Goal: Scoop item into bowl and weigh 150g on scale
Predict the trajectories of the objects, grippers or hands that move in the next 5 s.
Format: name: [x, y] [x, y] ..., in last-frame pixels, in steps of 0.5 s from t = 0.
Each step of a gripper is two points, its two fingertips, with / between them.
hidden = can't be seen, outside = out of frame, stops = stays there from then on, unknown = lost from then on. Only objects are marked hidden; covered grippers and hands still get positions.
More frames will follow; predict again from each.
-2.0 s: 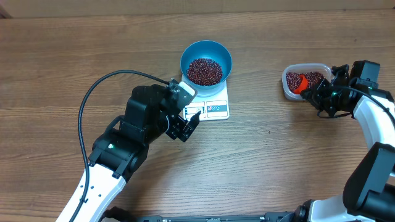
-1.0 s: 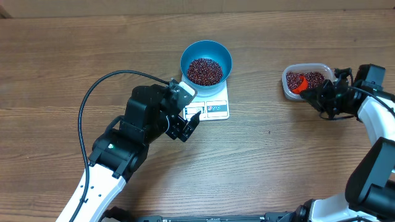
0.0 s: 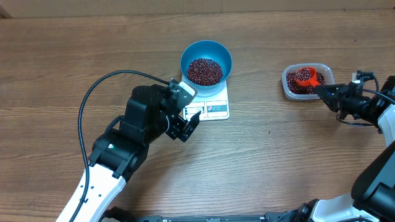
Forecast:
orange measuring scoop: [307, 78] [305, 75] [289, 72] [259, 61] [232, 54] [221, 51] [219, 50] [221, 50] [220, 51] [220, 52] [250, 59]
robot's right gripper: [315, 89]/[315, 89] [314, 88]/[314, 88] [298, 84]/[298, 84] [272, 74]/[272, 74] [243, 67]/[243, 67] [234, 66]/[234, 66] [235, 65]/[235, 64] [237, 64]/[237, 64] [237, 64]/[237, 64] [238, 64]/[238, 64] [246, 63]/[246, 63]

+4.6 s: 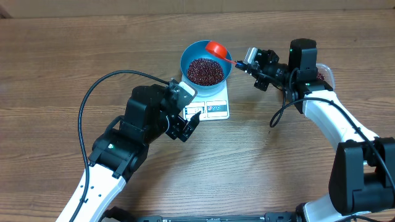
orange measuring scoop: [220, 52] [258, 61] [296, 69] [330, 73] [323, 71] [320, 72] [320, 71] [315, 74] [311, 76] [306, 78] [301, 82]
robot's right gripper: [239, 63]/[239, 63] [253, 63]/[253, 63] [298, 79]/[298, 79] [327, 92]/[327, 92] [318, 89]/[319, 89] [318, 84]/[319, 84] [319, 82]/[319, 82] [315, 85]/[315, 85] [313, 87]/[313, 87] [305, 90]/[305, 90] [299, 88]/[299, 88]

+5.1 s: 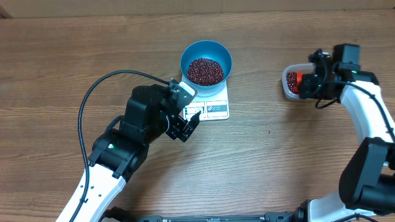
orange measuring scoop: [300, 83] [300, 83] [300, 83] [304, 81] [307, 79] [309, 77] [302, 72] [277, 68] [251, 63] [225, 56] [218, 58]
robot's right gripper: [301, 88]/[301, 88] [305, 89]/[305, 89] [306, 90]/[306, 90] [315, 89]/[315, 89] [320, 87]/[320, 87] [319, 86]/[319, 86] [319, 83]/[319, 83] [302, 79]/[302, 79] [265, 71]/[265, 71] [241, 67]/[241, 67] [233, 67]/[233, 67]

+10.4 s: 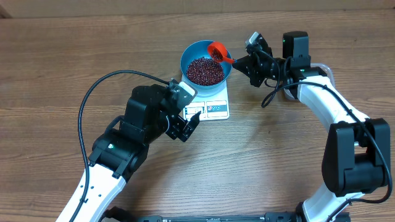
orange measuring scoop: [220, 54] [219, 56] [217, 58] [218, 53] [287, 42] [319, 54] [328, 69] [319, 70] [315, 71] [313, 71] [310, 76]
robot's right gripper: [235, 63]/[235, 63] [235, 66]/[235, 66] [233, 68]/[233, 68] [236, 62]/[236, 62] [313, 55]/[313, 55] [331, 69]/[331, 69] [334, 85]/[334, 85] [322, 83]/[322, 83] [319, 83]/[320, 82] [316, 80]/[316, 80] [314, 78]/[315, 78]

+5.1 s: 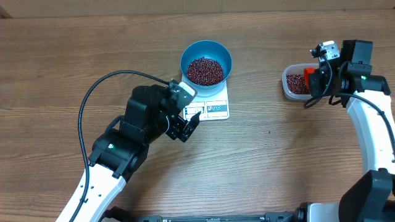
orange measuring scoop: [310, 78] [305, 73] [266, 65] [228, 57] [216, 60] [213, 61] [213, 62] [210, 65] [203, 68] [201, 69] [207, 65]
robot's right gripper: [314, 78]/[315, 78] [309, 72]/[309, 72] [270, 55]/[270, 55] [233, 59]/[233, 59] [224, 64]/[224, 64] [222, 65]/[222, 65] [222, 64]/[222, 64] [220, 70]/[220, 70] [213, 70]/[213, 70] [212, 69]/[213, 69] [224, 63]/[224, 63]

